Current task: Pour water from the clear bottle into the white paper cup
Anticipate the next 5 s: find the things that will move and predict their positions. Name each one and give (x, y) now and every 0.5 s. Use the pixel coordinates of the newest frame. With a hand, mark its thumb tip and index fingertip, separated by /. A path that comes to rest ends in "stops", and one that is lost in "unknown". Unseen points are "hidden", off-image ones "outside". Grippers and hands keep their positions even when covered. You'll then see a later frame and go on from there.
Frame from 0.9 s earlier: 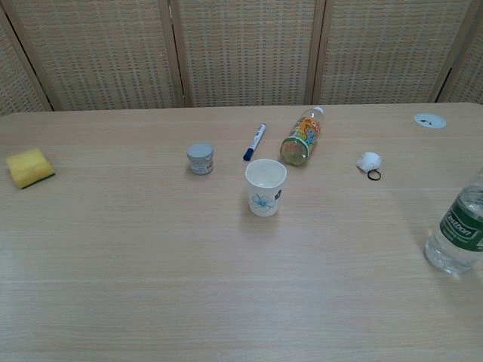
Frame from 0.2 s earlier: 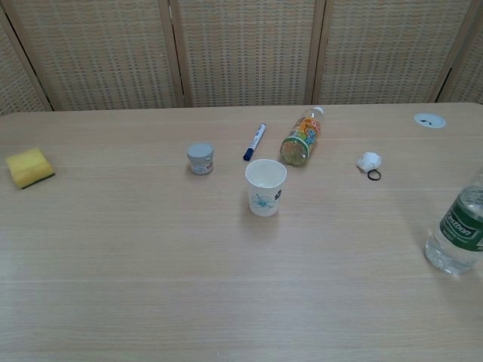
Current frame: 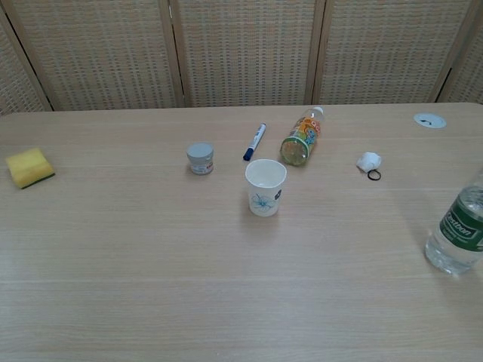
clear water bottle with green label: (468, 221) (468, 221) (467, 219) (461, 215) (457, 190) (440, 155) (398, 144) (365, 137) (349, 139) (346, 136) (347, 133)
five-fingered robot hand: outside outside (481, 255)/(446, 180) (445, 238)/(428, 173) (429, 211)/(420, 182) (409, 183)/(403, 167) (379, 168)/(375, 153) (357, 161)/(354, 146) (354, 162)/(347, 145) (358, 157)/(348, 141) (361, 155)/(350, 139)

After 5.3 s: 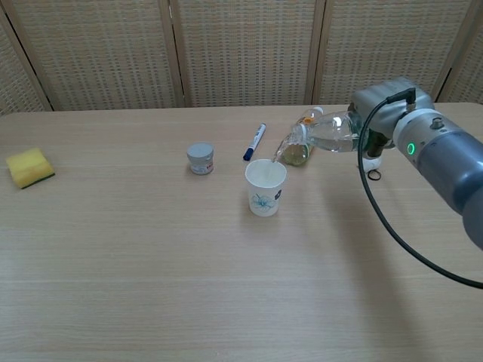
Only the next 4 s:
clear water bottle with green label: (348, 131) (353, 127) (371, 119) (382, 140) (377, 157) (375, 165) stops
five-fingered robot hand: (362, 154)/(351, 137) (352, 150)/(349, 135) (346, 141)/(352, 130) (351, 157)/(353, 146) (346, 172)/(349, 159) (344, 184)/(355, 147) (360, 186)/(372, 134) (403, 200)/(395, 132) (460, 177)/(447, 105)

